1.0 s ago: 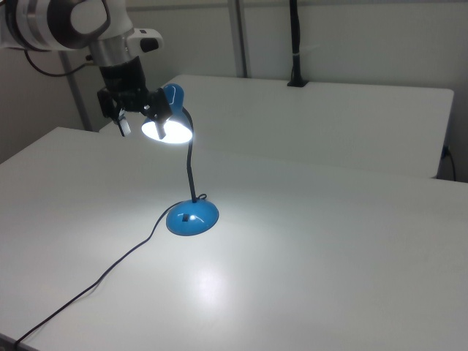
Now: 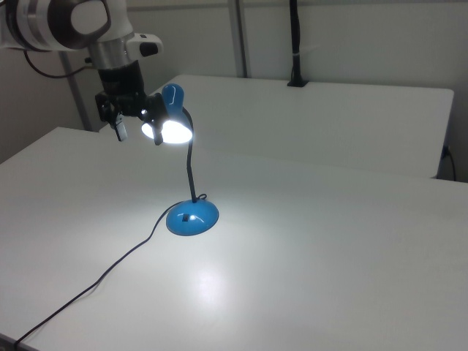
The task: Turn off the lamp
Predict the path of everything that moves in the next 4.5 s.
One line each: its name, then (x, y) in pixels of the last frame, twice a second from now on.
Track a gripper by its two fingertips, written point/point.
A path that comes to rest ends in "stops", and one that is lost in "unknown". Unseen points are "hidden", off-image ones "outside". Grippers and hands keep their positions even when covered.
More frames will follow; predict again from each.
gripper: (159, 143)/(126, 140) (169, 171)/(131, 173) (168, 202)/(159, 202) (179, 211)/(178, 211) (186, 216)/(186, 216) (188, 219)/(187, 219) (187, 223)/(187, 223) (187, 223)/(187, 223) (172, 235)/(171, 235) (153, 201)/(139, 199)

